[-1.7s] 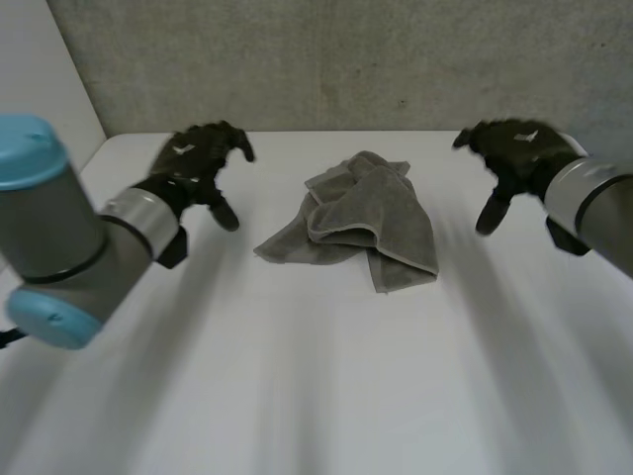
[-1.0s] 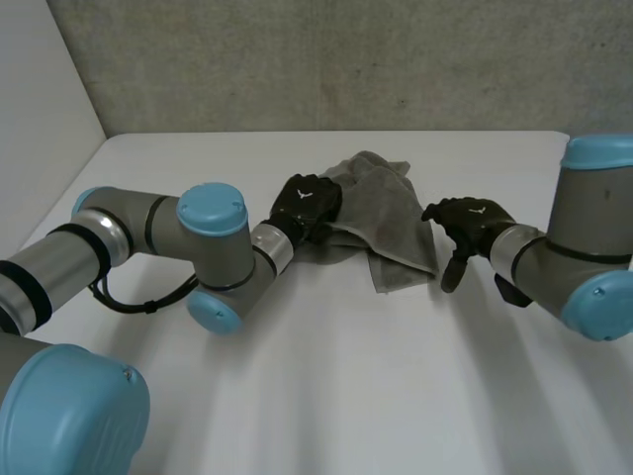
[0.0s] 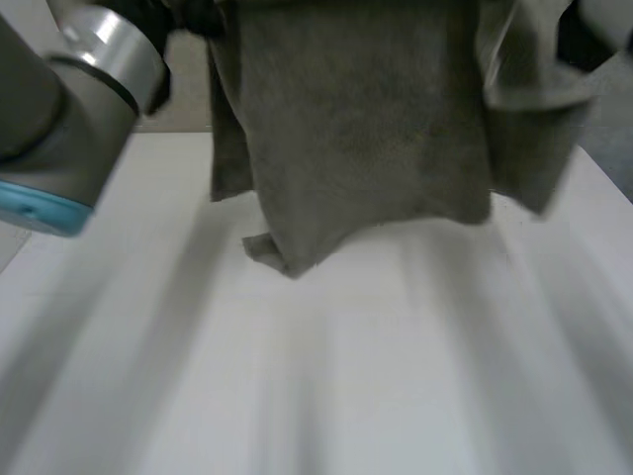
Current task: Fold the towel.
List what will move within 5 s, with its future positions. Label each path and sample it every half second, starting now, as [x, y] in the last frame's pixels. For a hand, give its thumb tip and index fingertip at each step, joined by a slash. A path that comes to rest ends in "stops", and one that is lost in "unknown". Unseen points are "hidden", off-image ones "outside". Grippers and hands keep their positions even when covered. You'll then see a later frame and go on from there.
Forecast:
grey towel: [376, 114] [378, 149] [380, 185] [383, 205] [390, 204] [397, 203] [386, 212] [350, 225] [322, 200] [332, 219] [328, 219]
left robot hand: [213, 30]/[221, 12] [214, 94]/[223, 63] [216, 158]/[225, 114] [211, 186]/[221, 139] [199, 161]/[207, 124] [186, 137]/[193, 109] [171, 129]/[178, 109] [158, 150]/[165, 132] [157, 177]/[162, 160] [149, 223]/[155, 205] [130, 215]/[136, 194]
right robot hand: outside outside outside [434, 183]/[405, 153] [465, 152]/[432, 118] [495, 121]/[459, 84] [505, 127]/[470, 91] [481, 184]/[452, 152] [436, 214]/[411, 182] [452, 291]/[425, 249] [504, 258]/[479, 219]

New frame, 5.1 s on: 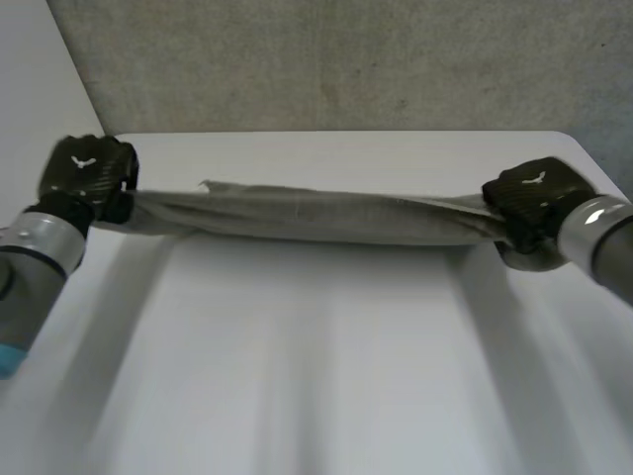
grey towel: [326, 218] [341, 255] [341, 260] [341, 264] [341, 267] [343, 265] [346, 262] [360, 263] [385, 265] [367, 271] [329, 279]
left robot hand: [126, 211]/[132, 189] [130, 211]/[136, 191] [147, 231]/[154, 205] [164, 251]/[172, 218] [177, 277]/[185, 241] [180, 296]/[187, 262] [177, 297]/[185, 263] [174, 296]/[184, 249] [169, 288]/[182, 224] [167, 283]/[180, 218] [178, 284]/[188, 220]
right robot hand: [515, 245]/[491, 208] [535, 249]/[496, 212] [531, 245]/[497, 204] [527, 241]/[498, 196] [522, 242]/[500, 206] [525, 247]/[503, 213] [531, 266]/[502, 218] [548, 294]/[519, 255] [529, 251]/[500, 215] [407, 228]/[374, 189] [351, 282]/[316, 240]

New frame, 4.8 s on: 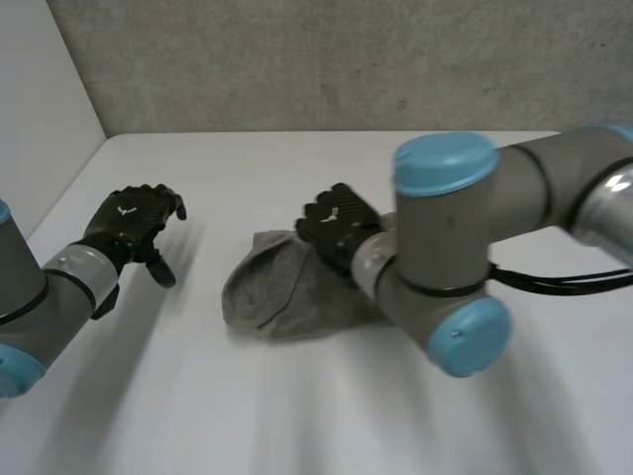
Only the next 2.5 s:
grey towel: [331, 280] [326, 278] [321, 277] [316, 275] [354, 284] [376, 289]
left robot hand: [170, 283]/[182, 218] [189, 286]/[197, 224] [208, 290]/[212, 230] [228, 293]/[228, 237] [226, 288]/[225, 226] [226, 285]/[224, 220]
right robot hand: [339, 277]/[302, 235] [369, 290]/[337, 249] [399, 302]/[372, 263] [429, 315]/[408, 277] [472, 299]/[446, 259] [497, 290]/[470, 248]

